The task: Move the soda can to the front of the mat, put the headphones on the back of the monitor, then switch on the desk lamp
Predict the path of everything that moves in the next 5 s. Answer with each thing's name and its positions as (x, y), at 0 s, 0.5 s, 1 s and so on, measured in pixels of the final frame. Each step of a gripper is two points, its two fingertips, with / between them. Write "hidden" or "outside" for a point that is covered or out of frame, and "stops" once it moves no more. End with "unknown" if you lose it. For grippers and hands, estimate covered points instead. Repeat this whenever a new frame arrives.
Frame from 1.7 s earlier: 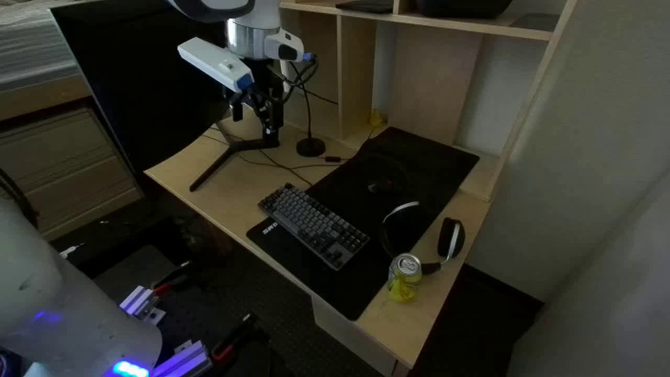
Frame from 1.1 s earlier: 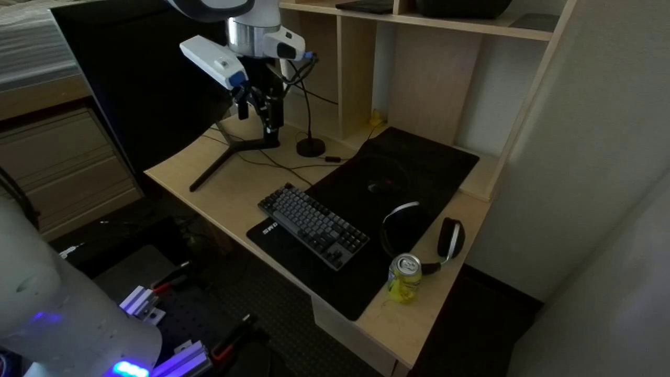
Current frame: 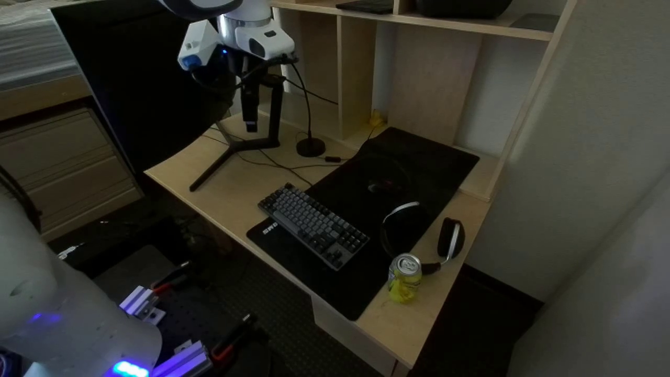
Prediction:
gripper: (255, 130)/(254, 107) (251, 119)/(264, 95) (238, 36)/(263, 14) (285, 84)/(314, 67) (328, 149)/(363, 140) (349, 166)/(387, 162) (403, 207)/(445, 214) (408, 214)/(451, 221) stops

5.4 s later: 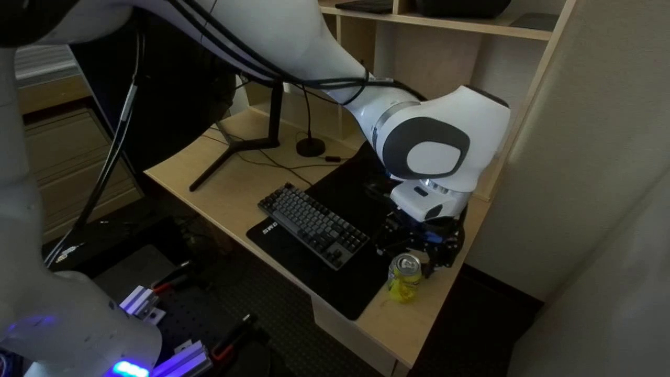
gripper: (384, 264)/(426, 274) (384, 266)/(425, 276) (388, 262)/(429, 272) (396, 245)/(437, 256) (393, 248)/(433, 259) (392, 248)/(432, 260) (390, 250)/(430, 261) (390, 250)/(430, 261) (392, 263)/(432, 274) (393, 273)/(432, 283) (402, 278)/(430, 284)

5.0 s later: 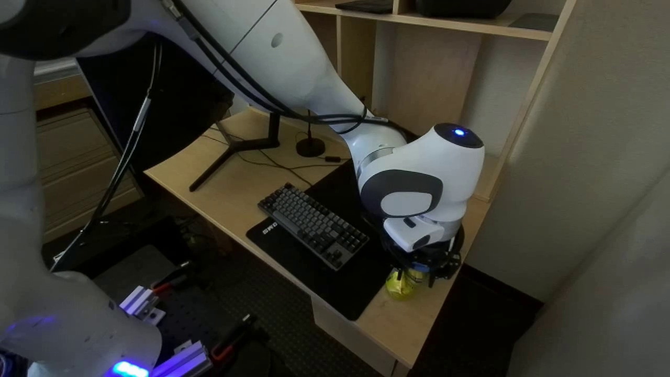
yellow soda can: (405, 276) (404, 276) (403, 276) (402, 277) (401, 278) (401, 277) (404, 275) (411, 259) (417, 233) (424, 200) (417, 170)
gripper: (402, 278)/(430, 284) (401, 275)/(442, 279) (396, 277)/(435, 275) (392, 278)/(429, 274) (392, 278)/(429, 272) (392, 279)/(423, 275) (395, 280)/(418, 275) (403, 265)/(426, 258) (409, 244)/(432, 235) (414, 192)/(437, 181) (407, 173)/(428, 162)

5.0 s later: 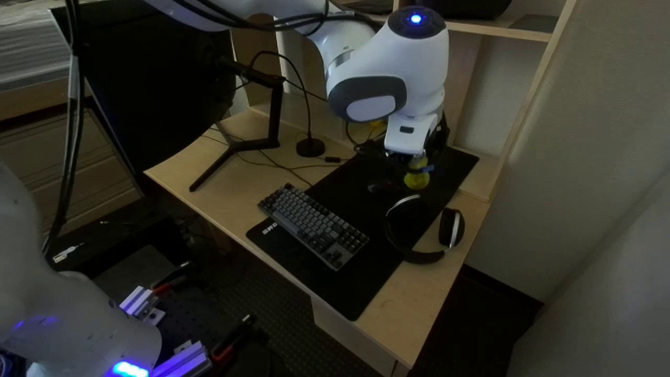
yellow soda can: (417, 170) (415, 130) (420, 148) (426, 159) (430, 157) (433, 155) (428, 154) (426, 150) (430, 142) (434, 140) (436, 146)
gripper: (407, 173)/(428, 162) (404, 128)/(425, 120) (411, 155)/(431, 149) (419, 155)/(439, 153) (420, 156)/(440, 154) (425, 150)/(445, 149) (417, 156)/(436, 156) (414, 148)/(432, 149) (416, 145)/(434, 147) (426, 135)/(443, 138) (429, 135)/(446, 136)

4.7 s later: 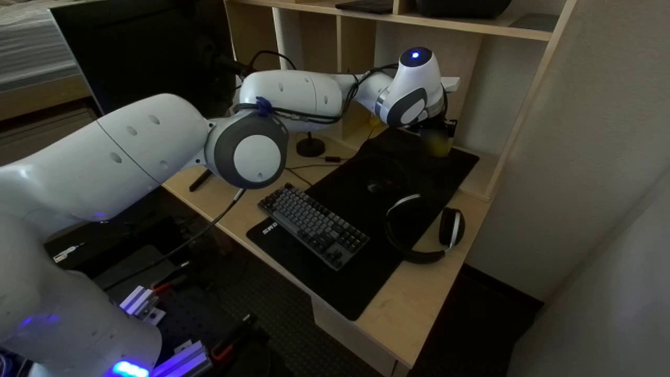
gripper: (428, 139)/(445, 140) (427, 129)/(448, 132) (433, 136)/(459, 139) (438, 137)/(467, 142) (426, 150)/(459, 155) (444, 168)/(479, 165) (451, 156)/(485, 148) (466, 160)/(492, 142) (453, 196)/(468, 175) (446, 206)/(458, 185) (419, 243)/(423, 218)

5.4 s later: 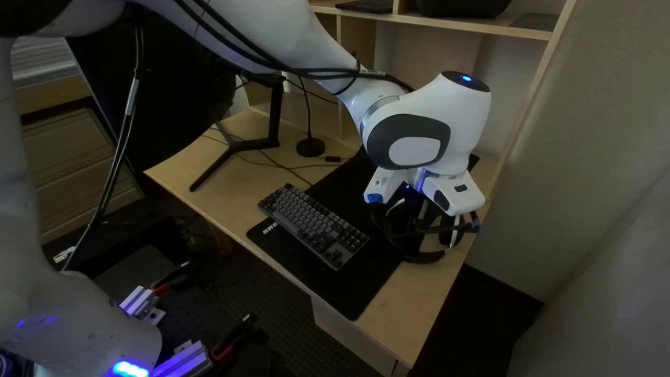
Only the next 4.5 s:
black and silver headphones: (424, 228) (424, 228) (424, 228) (424, 228) (424, 228) (424, 228) (425, 227) (416, 220) (383, 192) (349, 178)
gripper: (409, 261)/(416, 232) (399, 253)/(411, 229) (399, 258)/(413, 235) (391, 252)/(407, 230) (390, 252)/(405, 230) (386, 260)/(402, 241) (396, 259)/(405, 248) (393, 251)/(396, 247) (363, 221)/(365, 217) (341, 205)/(343, 201)

